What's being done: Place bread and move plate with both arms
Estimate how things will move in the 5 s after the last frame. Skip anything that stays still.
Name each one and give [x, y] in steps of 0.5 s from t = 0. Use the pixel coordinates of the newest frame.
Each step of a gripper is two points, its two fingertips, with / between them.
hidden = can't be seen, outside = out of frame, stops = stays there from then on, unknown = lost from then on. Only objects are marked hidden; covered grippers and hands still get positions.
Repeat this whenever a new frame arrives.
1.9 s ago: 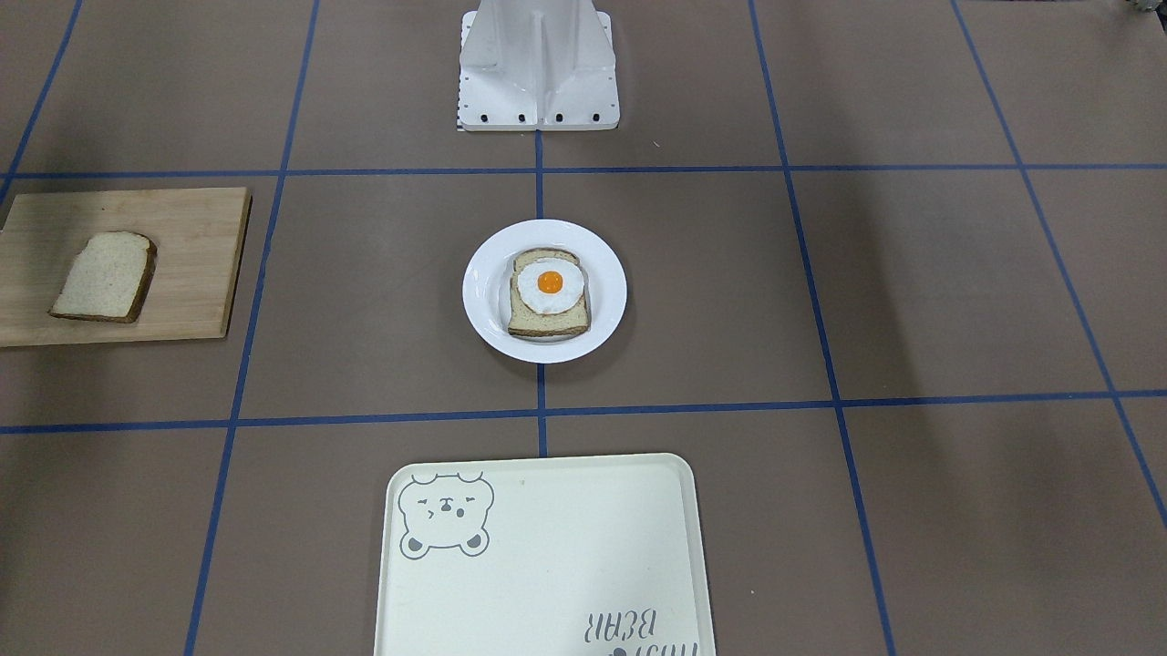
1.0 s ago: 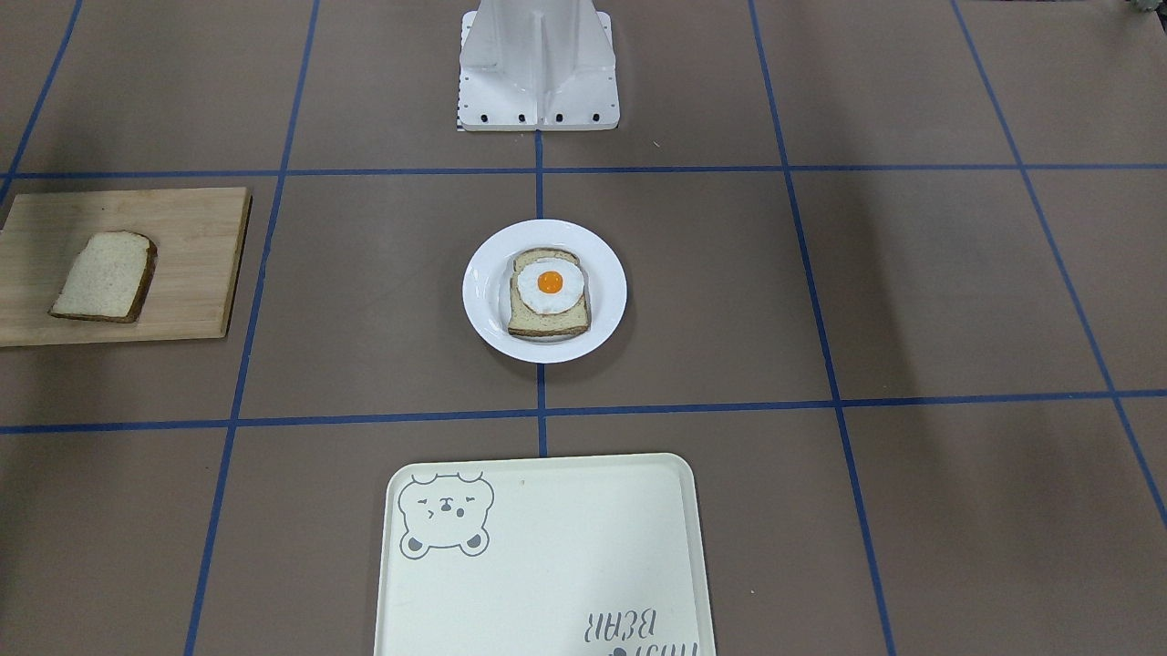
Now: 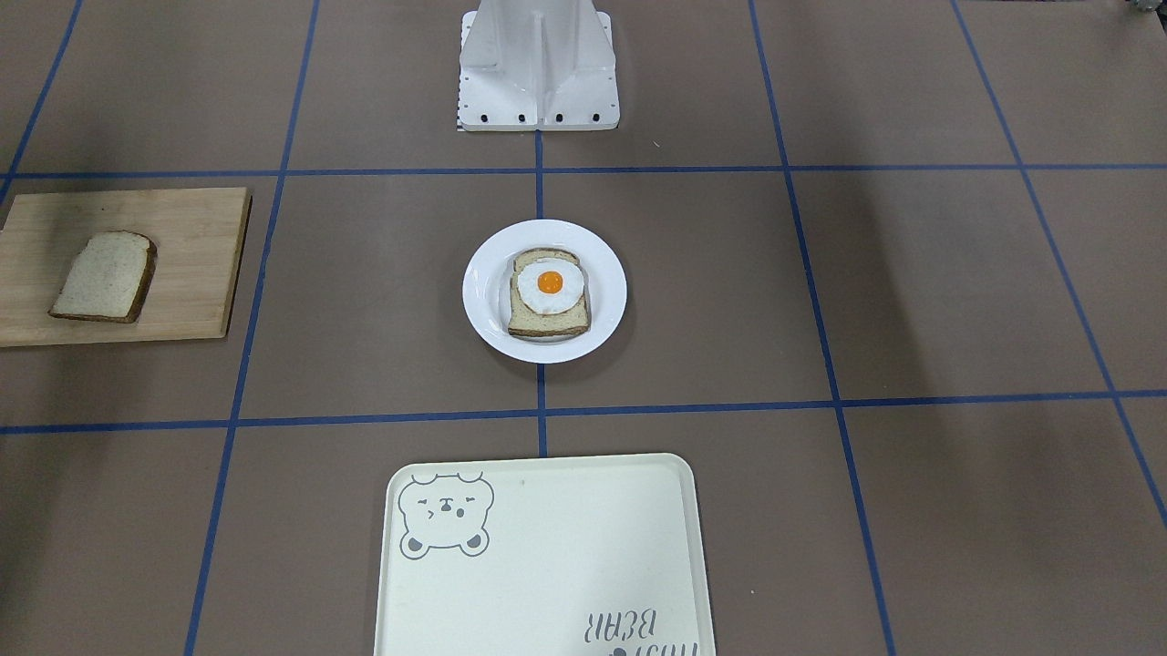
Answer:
plain bread slice: [104, 277] [104, 277] [104, 277] [104, 277] [104, 277] [105, 278] [107, 278] [115, 281] [156, 294] [199, 306] [396, 289]
robot's right gripper: outside [61, 262]/outside [83, 265]/[25, 271] [98, 279]/[45, 283] [99, 280]/[49, 284] [96, 281]/[50, 283] [89, 282]/[66, 283] [80, 280]/[76, 281] [84, 276]/[81, 277] [162, 295]/[160, 295] [374, 274]/[372, 275]

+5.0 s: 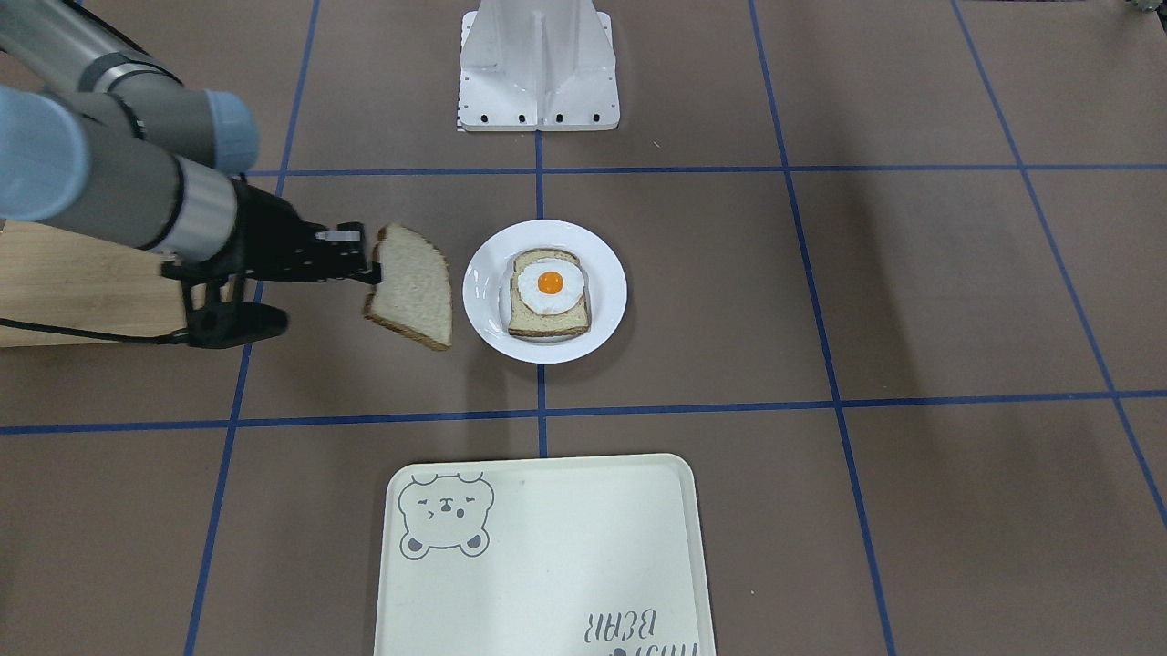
plain bread slice: [410, 288] [478, 318] [540, 344] stops
robot's left gripper: outside outside outside outside outside outside outside [1105, 278]/[1050, 271] [894, 291]/[846, 289] [715, 286]/[667, 284] [659, 292]/[616, 286]
robot's right gripper: [389, 272]/[387, 273] [542, 251]/[540, 251] [568, 232]/[567, 232] [556, 245]/[555, 246] [479, 289]/[474, 289] [332, 338]/[293, 339] [284, 367]/[232, 365] [113, 386]/[40, 388] outside outside outside

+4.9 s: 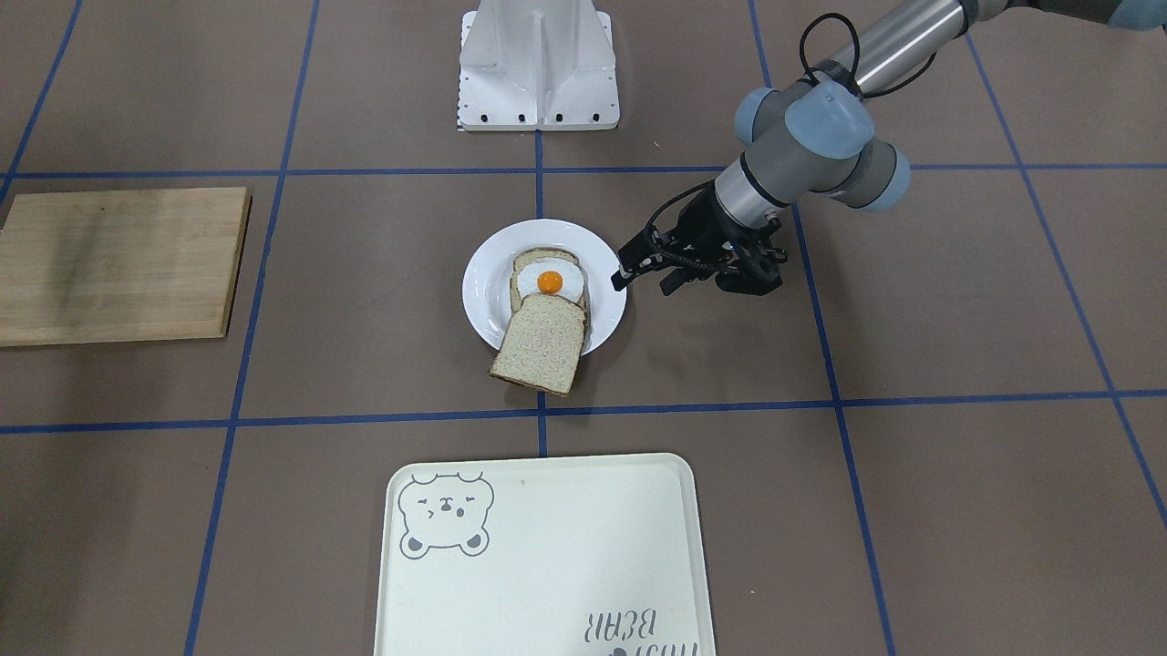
plain bread slice: [540, 344] [540, 344] [540, 344] [540, 344] [540, 344] [535, 347] [524, 354] [513, 360] [524, 430] [547, 535] [540, 579]
round white plate: [545, 292] [545, 292] [545, 292] [545, 292] [545, 292] [544, 294] [540, 302] [536, 309] [540, 373] [550, 468] [535, 511]
toast with fried egg: [549, 293] [549, 293] [549, 293] [549, 293] [549, 293] [547, 296] [543, 303] [539, 309] [543, 371] [552, 463] [537, 505]
robot's left gripper: [663, 290]/[618, 285] [652, 300]/[616, 287] [646, 294]/[615, 279] [632, 284]/[605, 271] [614, 273]/[594, 263] [600, 265]/[588, 260] [595, 259]/[593, 258] [592, 269]/[590, 268] [588, 304]/[587, 304] [593, 403]/[593, 403] [576, 459]/[575, 460]

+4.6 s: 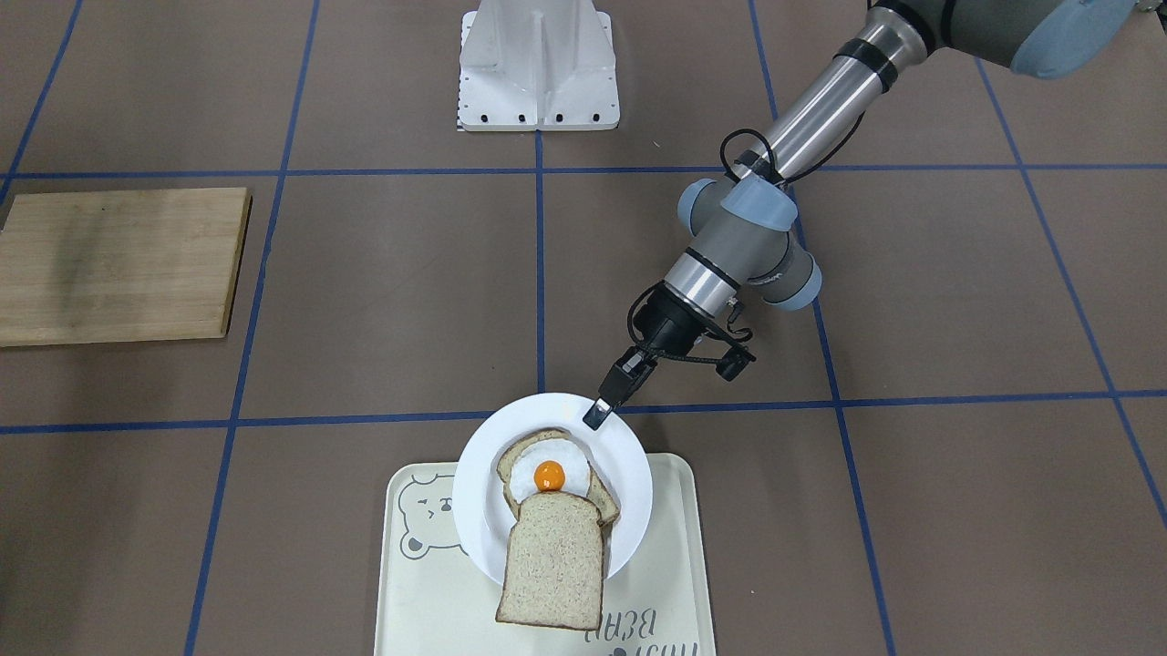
plain bread slice: [552, 561] [536, 585] [519, 609] [507, 626] stops
round white plate: [552, 492] [530, 517] [507, 543] [490, 561] stops
toast with fried egg: [554, 487] [532, 511] [509, 536] [492, 554] stops
robot's left gripper: [591, 423]/[590, 424] [567, 464]/[565, 465] [529, 478]/[528, 479] [528, 467]/[515, 476] [615, 353]/[600, 357] [729, 263]/[720, 251] [893, 291]/[858, 268] [1061, 297]/[993, 282] [1150, 268]/[1077, 255] outside/[1103, 227] [1154, 213]/[1087, 204]
robot's right gripper: outside outside outside outside outside [4, 344]/outside outside outside outside outside outside

